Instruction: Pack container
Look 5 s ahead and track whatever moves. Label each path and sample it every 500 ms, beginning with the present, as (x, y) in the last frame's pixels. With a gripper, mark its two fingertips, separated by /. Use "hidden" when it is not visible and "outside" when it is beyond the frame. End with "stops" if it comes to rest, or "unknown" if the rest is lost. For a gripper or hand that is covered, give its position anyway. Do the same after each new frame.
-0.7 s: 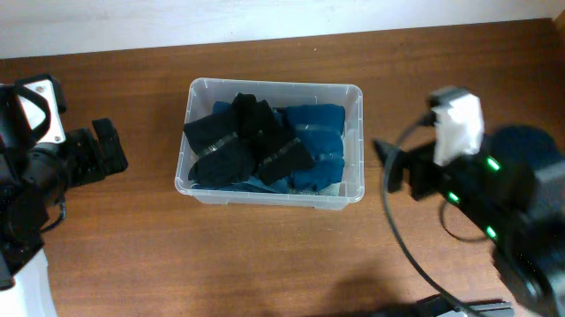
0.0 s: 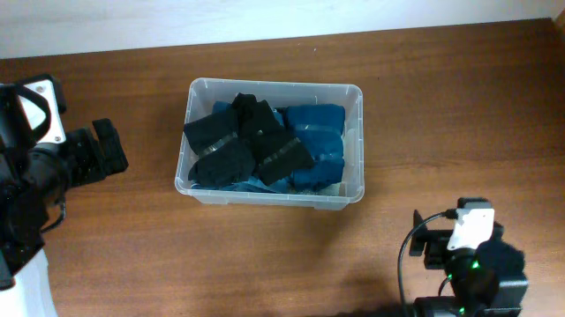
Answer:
left gripper: (103, 121)/(31, 129) (103, 120)/(31, 129) (103, 120)/(31, 129) (103, 120)/(31, 129) (127, 149)/(56, 158) (160, 189)/(90, 198) (181, 219)/(117, 228) (190, 229)/(130, 237) stops
right gripper: (416, 210)/(491, 217) (395, 217)/(464, 223) (386, 221)/(451, 226) stops

